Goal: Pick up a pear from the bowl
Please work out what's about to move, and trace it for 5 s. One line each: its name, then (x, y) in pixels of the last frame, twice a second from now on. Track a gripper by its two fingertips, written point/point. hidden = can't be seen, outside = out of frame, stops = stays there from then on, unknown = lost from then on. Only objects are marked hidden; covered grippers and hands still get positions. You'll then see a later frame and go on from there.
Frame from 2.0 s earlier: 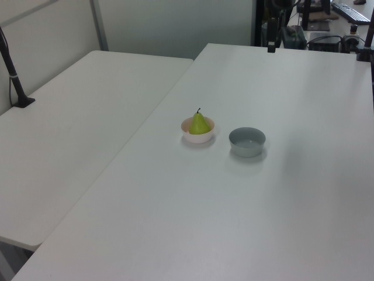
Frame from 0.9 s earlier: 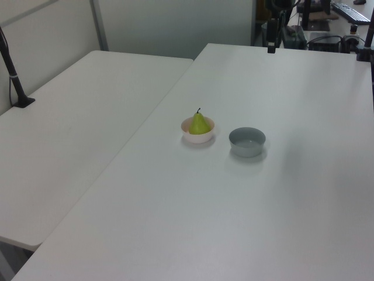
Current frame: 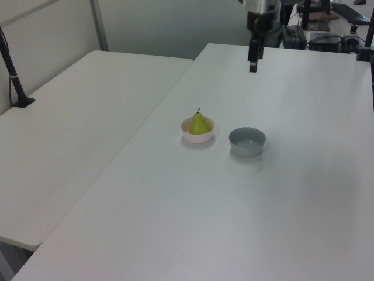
gripper: (258, 59)/(253, 72) (233, 80)/(227, 92) (216, 97)/(207, 109) (210, 107)/(202, 120) (204, 113)/(197, 126) (204, 116)/(197, 129) (201, 118)/(195, 130) (201, 118)/(195, 131) (200, 119)/(195, 130) (199, 120)/(194, 131) (197, 114)/(192, 124)

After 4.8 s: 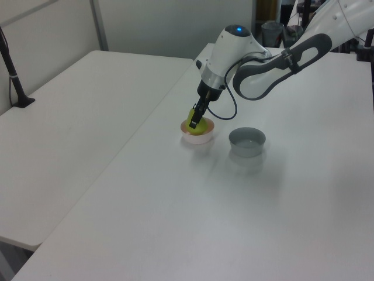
green pear: (197, 123) (196, 112) (200, 103) (209, 92) (211, 89) (208, 95) (206, 97) stops
gripper: (197, 116)/(192, 127) (198, 105)/(191, 115) (202, 97)/(195, 107) (212, 85)/(205, 94) (215, 82)/(209, 91) (210, 88)/(204, 98) (210, 89)/(203, 99) (209, 89)/(203, 99) (207, 80)/(200, 89) (212, 69)/(204, 79) (233, 57)/(225, 69)

